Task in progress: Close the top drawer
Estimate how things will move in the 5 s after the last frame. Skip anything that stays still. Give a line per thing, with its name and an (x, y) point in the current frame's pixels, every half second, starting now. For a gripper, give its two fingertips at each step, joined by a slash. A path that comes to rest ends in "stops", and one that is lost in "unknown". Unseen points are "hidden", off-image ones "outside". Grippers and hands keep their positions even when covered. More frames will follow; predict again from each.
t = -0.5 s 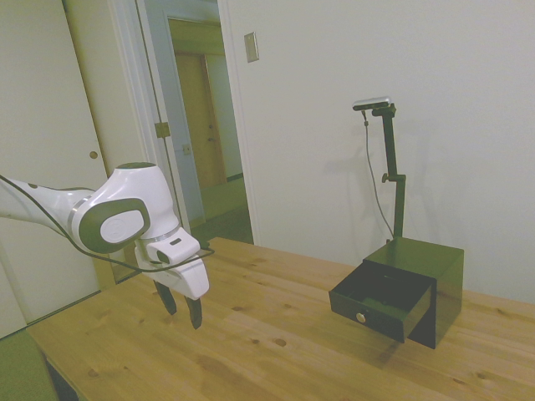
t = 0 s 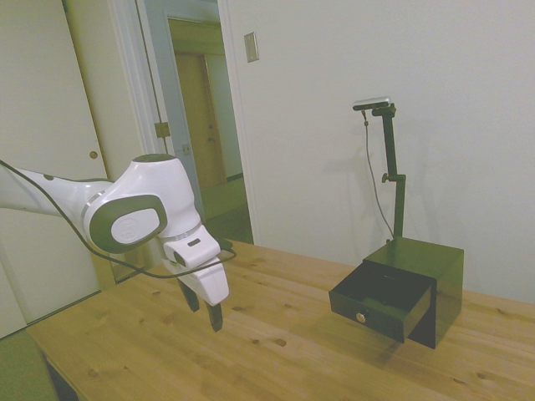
black drawer with round metal knob: (382, 300) (382, 300) (382, 300) (382, 300) (382, 300) (381, 297) (380, 291) (390, 287) (398, 282) (403, 278) (407, 275)
gripper: (216, 325)/(196, 307) (284, 341)/(264, 316) (327, 348)/(303, 322) (338, 341)/(315, 319) (342, 334)/(332, 324) (342, 316)/(340, 314) (342, 304)/(342, 304) (355, 296)/(355, 296) (371, 290)/(371, 290) (379, 282)/(379, 282) (385, 277)/(385, 277)

